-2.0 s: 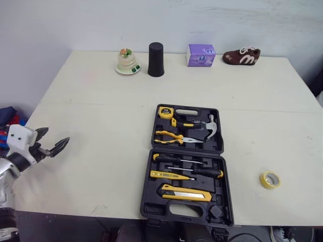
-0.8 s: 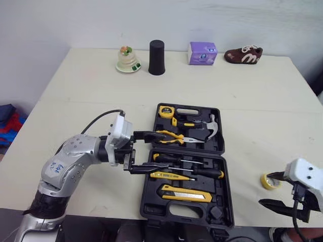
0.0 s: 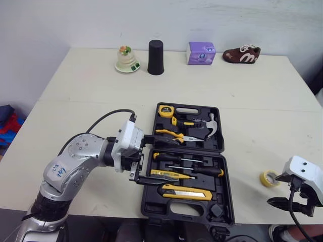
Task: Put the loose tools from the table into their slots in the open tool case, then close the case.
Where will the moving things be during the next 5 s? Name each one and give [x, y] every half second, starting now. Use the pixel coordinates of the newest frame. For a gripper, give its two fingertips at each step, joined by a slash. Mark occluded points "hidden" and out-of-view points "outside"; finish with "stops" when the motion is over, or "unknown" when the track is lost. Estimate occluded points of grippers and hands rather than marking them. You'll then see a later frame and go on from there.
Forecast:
yellow tape roll: [270, 179] [270, 179] [269, 178] [222, 193] [216, 205] [220, 207] [221, 207] [220, 207] [220, 207] [220, 207] [219, 204]
left gripper: [179, 143]/[179, 180] [180, 142]/[180, 179] [180, 141]/[181, 179] [177, 145]/[174, 184] [169, 159]/[163, 197] [167, 163]/[160, 200] [165, 162]/[160, 198] [163, 160]/[158, 195] [153, 144]/[153, 172] [146, 142]/[148, 152] [149, 144]/[150, 147]
right gripper: [275, 178]/[266, 201] [270, 177]/[262, 200] [268, 179]/[265, 187] [223, 195]/[223, 201] [217, 206]/[218, 213] [221, 208]/[222, 215] [216, 197]/[218, 212] [210, 200]/[211, 208] [214, 188]/[214, 192] [232, 165]/[231, 168] [232, 152]/[231, 155]

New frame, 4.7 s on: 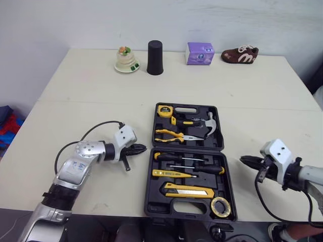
yellow tape roll: [220, 207] [218, 202] [218, 190] [218, 188] [218, 188] [218, 187] [218, 186] [218, 181] [215, 165] hidden hidden
black tool case: [189, 162] [188, 159] [189, 151] [189, 150] [189, 149] [189, 149] [189, 147] [190, 142] [194, 128] [192, 136] [191, 145]
left gripper: [146, 147]/[147, 149] [151, 143]/[152, 145] [149, 133]/[151, 137] [124, 118]/[137, 127] [143, 113]/[154, 119] [157, 119]/[161, 121] [159, 118]/[162, 121] [159, 116]/[162, 120] [156, 106]/[158, 111] [143, 108]/[150, 118] [127, 111]/[136, 123]
right gripper: [241, 157]/[240, 160] [226, 149]/[226, 152] [224, 138]/[222, 142] [248, 128]/[233, 136] [226, 128]/[222, 131] [216, 125]/[213, 129] [219, 122]/[216, 126] [221, 117]/[218, 122] [225, 111]/[221, 115] [243, 123]/[233, 131] [257, 155]/[248, 163]

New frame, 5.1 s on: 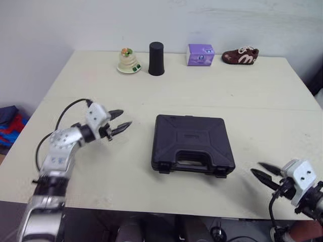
black tool case: [192, 145] [192, 145] [193, 143] [195, 146] [196, 149] stops
left gripper: [124, 111]/[132, 122] [162, 107]/[163, 109] [161, 118]/[162, 121] [187, 122]/[188, 125] [212, 126]/[213, 129] [226, 134]/[227, 137] [232, 142]/[231, 145] [230, 142]/[229, 144] [222, 147]/[221, 150] [205, 161]/[204, 164] [195, 168]/[194, 171]
right gripper: [258, 162]/[250, 169] [225, 181]/[223, 184] [229, 159]/[228, 162] [237, 161]/[236, 163] [246, 162]/[243, 164] [245, 160]/[243, 162] [239, 156]/[238, 158] [235, 154]/[234, 157] [228, 160]/[226, 163] [211, 178]/[210, 181] [199, 187]/[198, 190]

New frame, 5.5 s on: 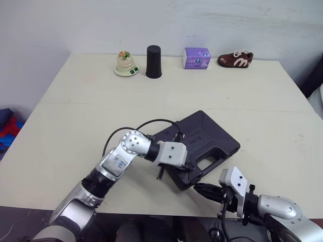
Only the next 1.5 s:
left gripper: [195, 167]/[194, 170] [192, 165]/[191, 168] [167, 154]/[168, 161] [108, 128]/[116, 147]
right gripper: [194, 184]/[193, 187] [200, 181]/[199, 184] [240, 172]/[236, 179] [314, 142]/[297, 165]

